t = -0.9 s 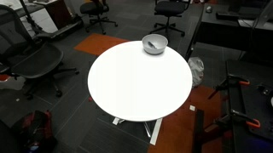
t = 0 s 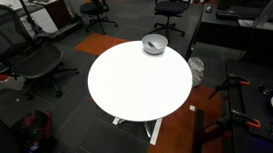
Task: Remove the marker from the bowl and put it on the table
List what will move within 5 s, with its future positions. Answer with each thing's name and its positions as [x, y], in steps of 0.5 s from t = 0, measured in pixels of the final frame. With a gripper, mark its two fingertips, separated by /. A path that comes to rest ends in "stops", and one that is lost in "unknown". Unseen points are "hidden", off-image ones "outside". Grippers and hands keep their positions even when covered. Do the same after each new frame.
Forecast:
gripper: [224, 8]/[220, 9] [199, 4]/[190, 7] [185, 4]/[174, 9] [176, 10]/[166, 16] [169, 20]/[158, 26] [164, 26]/[154, 32] [163, 34]/[153, 39] [162, 39]/[152, 44] [160, 42]/[150, 47] [157, 44]/[149, 48] [154, 46]/[151, 47]

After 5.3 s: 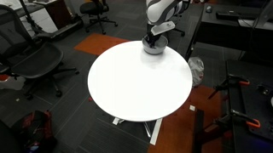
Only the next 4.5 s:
teal marker: [152, 45] [150, 37] [148, 28] [146, 39] [143, 51] [142, 61] [142, 68] [142, 70] stops
gripper: [153, 46]/[151, 46] [150, 36]/[148, 37] [147, 26]/[145, 27] [145, 34]/[142, 35] [142, 48]/[139, 49] [139, 57]/[136, 59] [140, 65]/[137, 66] [141, 65]/[136, 68] [140, 53]/[127, 60] [139, 36]/[125, 43]

